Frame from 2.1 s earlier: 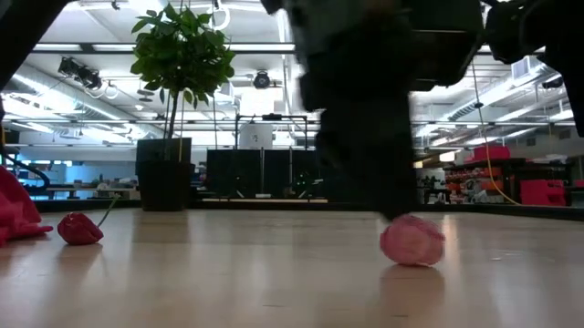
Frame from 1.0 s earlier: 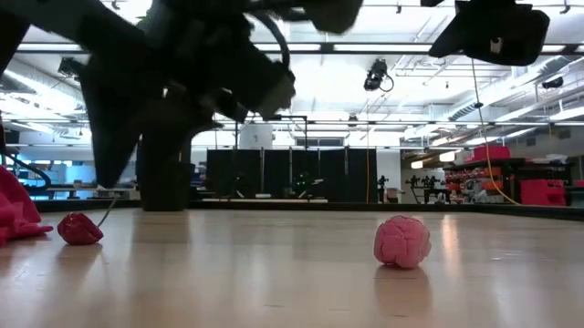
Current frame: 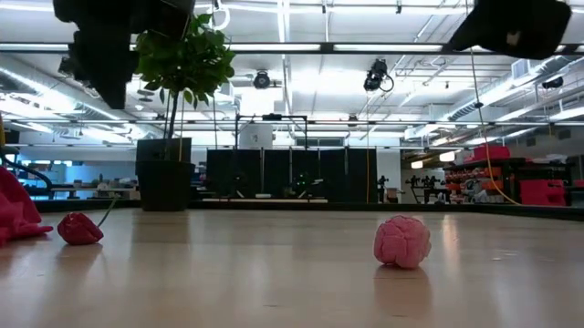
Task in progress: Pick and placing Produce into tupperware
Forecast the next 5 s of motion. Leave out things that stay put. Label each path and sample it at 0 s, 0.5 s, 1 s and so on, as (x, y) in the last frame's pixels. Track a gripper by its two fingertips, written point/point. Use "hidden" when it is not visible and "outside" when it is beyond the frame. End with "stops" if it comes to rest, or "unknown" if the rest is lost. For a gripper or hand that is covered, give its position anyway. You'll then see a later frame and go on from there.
red rose with stem: (81, 228) (81, 228) (81, 228) (133, 171) (219, 75) hidden hidden hidden hidden hidden hidden
robot's left gripper: (119, 109)/(121, 88) (92, 191)/(96, 178) (112, 227)/(119, 218) (118, 229)/(121, 226) (289, 71)/(289, 70) outside outside outside outside outside outside
robot's right gripper: outside/(459, 43) (414, 25)/(422, 64) (417, 34)/(425, 71) (418, 36)/(426, 72) (430, 70)/(441, 95) outside outside (566, 101)/(575, 125) (566, 106)/(575, 130) (564, 106)/(576, 129) (549, 106)/(561, 129)

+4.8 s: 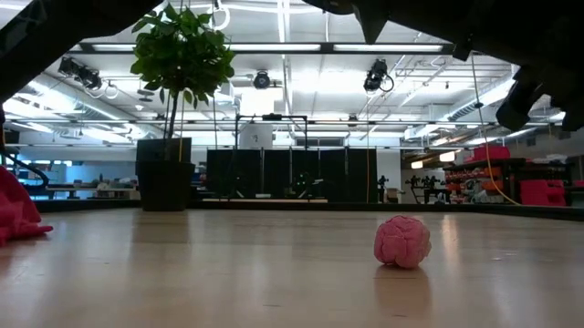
pink flower: (402, 242) (402, 242) (402, 242) (404, 240) (406, 238) (408, 236) (419, 215) (504, 112) hidden hidden hidden
robot's right gripper: (559, 106)/(571, 129) (539, 81)/(548, 110) (510, 11)/(505, 62) (455, 51)/(430, 105) (398, 203)/(384, 216) (405, 236)/(396, 236) (401, 234)/(401, 238) (434, 84)/(433, 112) outside outside outside

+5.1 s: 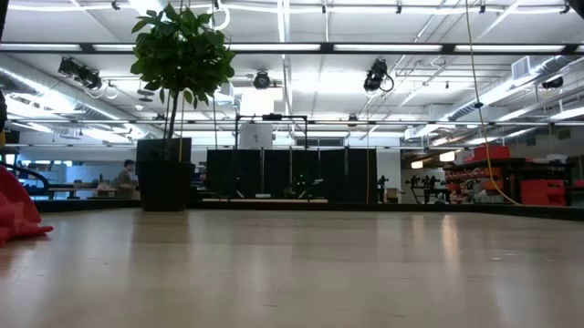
robot's right gripper: outside outside outside outside outside outside outside outside outside/(473, 2) outside/(476, 4) (484, 0)/(466, 27)

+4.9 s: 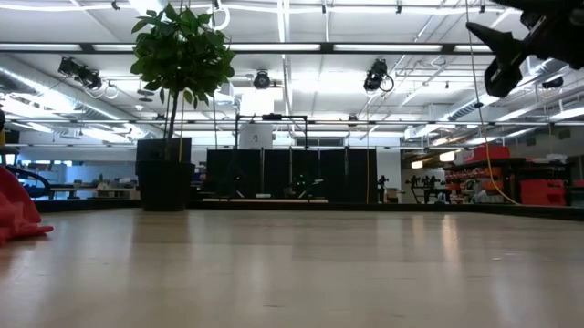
robot's left gripper: outside outside outside outside outside (149, 14)/(147, 9) (156, 49)/(155, 44) (159, 74)/(158, 70) (158, 88)/(157, 85) stops
robot's right gripper: outside/(468, 20) (477, 18)/(461, 43) (474, 33)/(459, 57) stops

